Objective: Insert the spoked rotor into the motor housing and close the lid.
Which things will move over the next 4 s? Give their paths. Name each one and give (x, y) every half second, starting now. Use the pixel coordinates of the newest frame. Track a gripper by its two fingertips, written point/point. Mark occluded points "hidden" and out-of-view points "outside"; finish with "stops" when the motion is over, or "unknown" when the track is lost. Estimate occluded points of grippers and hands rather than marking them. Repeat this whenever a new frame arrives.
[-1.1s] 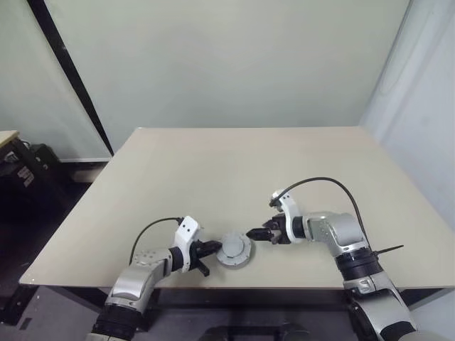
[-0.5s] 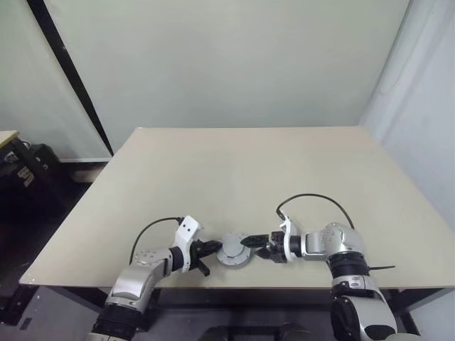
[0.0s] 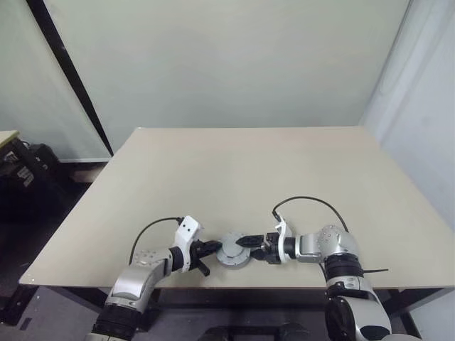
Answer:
gray round motor housing: (234, 250) (231, 248) (225, 251) (215, 235) (201, 229) (183, 224) (166, 219) (141, 221) (133, 226)
left gripper: (222, 244)/(220, 247) (217, 244)/(216, 247) (208, 217)/(203, 226) (212, 224)/(208, 234) (205, 222)/(201, 231) (187, 216)/(184, 226) (170, 210)/(168, 221) (147, 214)/(147, 224) (140, 220)/(141, 230)
right gripper: (235, 242)/(249, 254) (241, 242)/(245, 248) (235, 246)/(239, 251) (228, 232)/(231, 238) (226, 228)/(232, 231) (226, 227)/(237, 222) (227, 225)/(242, 213) (226, 233)/(241, 214) (225, 239)/(239, 217)

